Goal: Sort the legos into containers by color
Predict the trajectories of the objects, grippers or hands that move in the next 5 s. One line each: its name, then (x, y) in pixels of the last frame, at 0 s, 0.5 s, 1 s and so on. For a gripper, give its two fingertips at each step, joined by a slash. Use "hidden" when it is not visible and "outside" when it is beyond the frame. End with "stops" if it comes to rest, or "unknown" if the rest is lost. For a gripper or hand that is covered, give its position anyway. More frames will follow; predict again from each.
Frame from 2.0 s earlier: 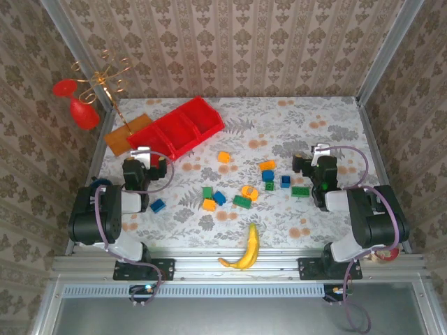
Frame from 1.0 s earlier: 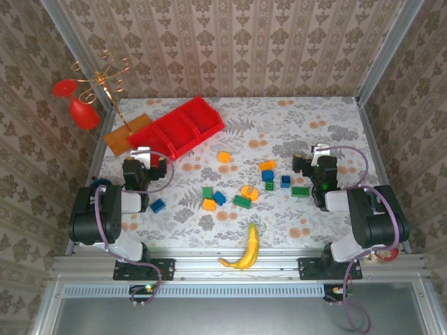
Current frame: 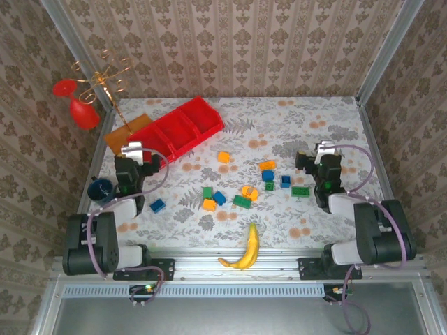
red three-compartment bin: (177, 133) (177, 133) (176, 134) (176, 134) (178, 133) (189, 130) (211, 129) (229, 127) (241, 127) stops
robot's left gripper: (127, 153)/(152, 152) (137, 145)/(162, 139) (149, 143)/(172, 135) (156, 144)/(172, 139) (162, 142)/(170, 139) (171, 137)/(176, 136) (193, 134)/(198, 133) (211, 130)/(216, 129) (225, 130)/(229, 129) (221, 130)/(237, 129) (194, 131)/(219, 131)
robot's right gripper: (303, 152)/(328, 154) (315, 150)/(341, 155) (315, 158)/(340, 166) (314, 160)/(339, 169) (311, 162)/(336, 171) (309, 163)/(334, 172) (310, 162)/(335, 171) (309, 164)/(334, 173) (307, 165)/(331, 175) (304, 164)/(328, 174) (298, 169)/(322, 179)

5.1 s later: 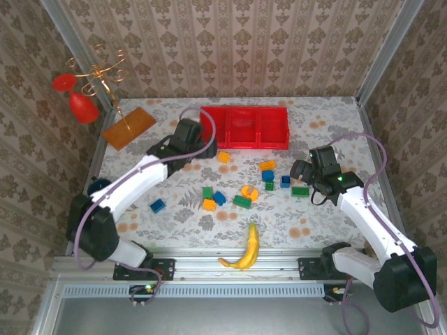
blue lego brick: (158, 206) (158, 206) hidden hidden hidden (158, 206) (156, 206) (168, 200) hidden hidden (217, 137)
robot's left gripper: (185, 143)/(211, 143) (149, 196)/(176, 193) (144, 217)/(170, 211) (142, 219)/(162, 211) (145, 217)/(164, 209) (150, 207)/(162, 202) (152, 203)/(159, 200) (164, 195)/(171, 193) (193, 155)/(200, 154) (207, 129)/(214, 129) (212, 128)/(218, 128)

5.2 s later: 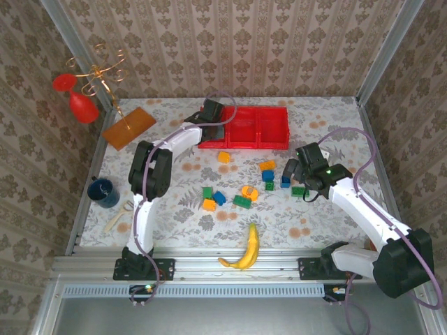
robot's left gripper: (211, 131)/(218, 131) (210, 142)/(216, 142) (209, 142)/(215, 142) (207, 135)/(217, 135) (198, 125)/(216, 123) (171, 144)/(196, 139) (150, 174)/(173, 164) (149, 187)/(171, 176) stops
robot's right gripper: (292, 170)/(316, 180) (291, 170)/(316, 180) (291, 170)/(315, 180) (290, 170)/(314, 180) (276, 172)/(302, 178) (244, 171)/(270, 172) (225, 168)/(249, 167) (216, 166)/(236, 164) (219, 165)/(235, 164) (221, 165)/(232, 164) (223, 165)/(232, 165)

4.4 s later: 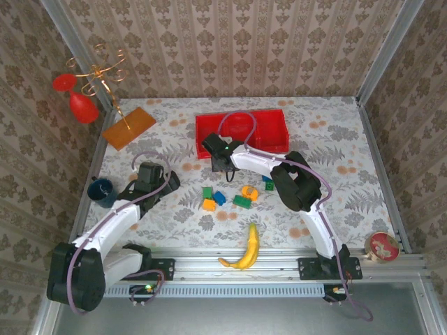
robot's left gripper: (150, 190)/(172, 179) (151, 189)/(172, 178) (151, 189)/(172, 178) (151, 188)/(173, 177) (151, 188)/(173, 177) (151, 186)/(173, 175) (151, 184)/(173, 173) (154, 183)/(175, 172) (161, 179)/(183, 169) stops
robot's right gripper: (220, 165)/(233, 164) (222, 164)/(230, 164) (229, 162)/(238, 161) (239, 136)/(248, 136) (240, 135)/(251, 135) (238, 137)/(253, 135) (252, 145)/(269, 146) (269, 164)/(288, 167) (286, 173)/(306, 178) (298, 185)/(318, 193) (298, 184)/(320, 196)

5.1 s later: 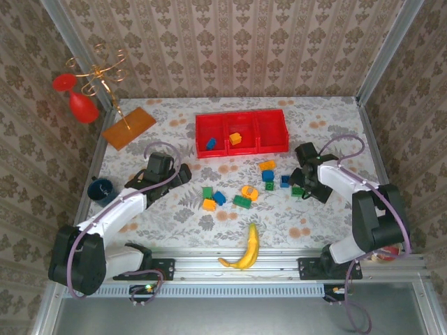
long green lego brick: (300, 191) (302, 195) (302, 196) (302, 196) (302, 195) (296, 169) (281, 144) (271, 131) (271, 134) stops
robot's left gripper: (162, 180)/(185, 171) (162, 181)/(185, 172) (162, 181)/(184, 172) (162, 181)/(184, 172) (162, 181)/(184, 172) (162, 181)/(184, 172) (162, 181)/(185, 172) (162, 181)/(184, 172) (161, 180)/(183, 171) (163, 182)/(185, 174) (170, 180)/(195, 176)
robot's right gripper: (297, 185)/(319, 197) (297, 190)/(317, 201) (300, 192)/(316, 202) (298, 194)/(308, 200) (298, 194)/(305, 197) (293, 171)/(300, 174) (276, 140)/(283, 141) (273, 132)/(279, 132) (270, 132)/(281, 132) (269, 133)/(283, 133) (275, 149)/(298, 152)

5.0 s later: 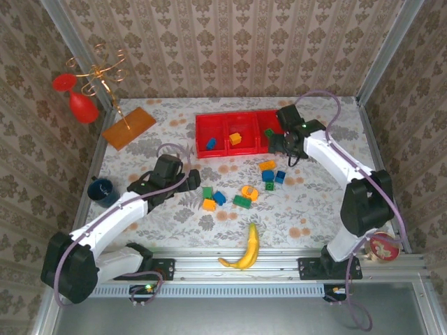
robot's left gripper: (170, 180)/(194, 176) (184, 178)/(209, 180) (197, 181)/(219, 190) (214, 188)/(229, 199) (217, 192)/(229, 203) (215, 193)/(225, 202) (215, 192)/(224, 200) (216, 192)/(223, 199) (216, 191)/(223, 198) (217, 187)/(224, 193) (213, 156)/(222, 160)
robot's right gripper: (275, 148)/(297, 152) (282, 163)/(307, 169) (284, 167)/(309, 174) (285, 168)/(310, 175) (285, 169)/(310, 176) (285, 170)/(311, 177) (285, 171)/(311, 178) (286, 171)/(311, 178) (286, 171)/(311, 178) (286, 170)/(311, 178) (288, 168)/(313, 176)

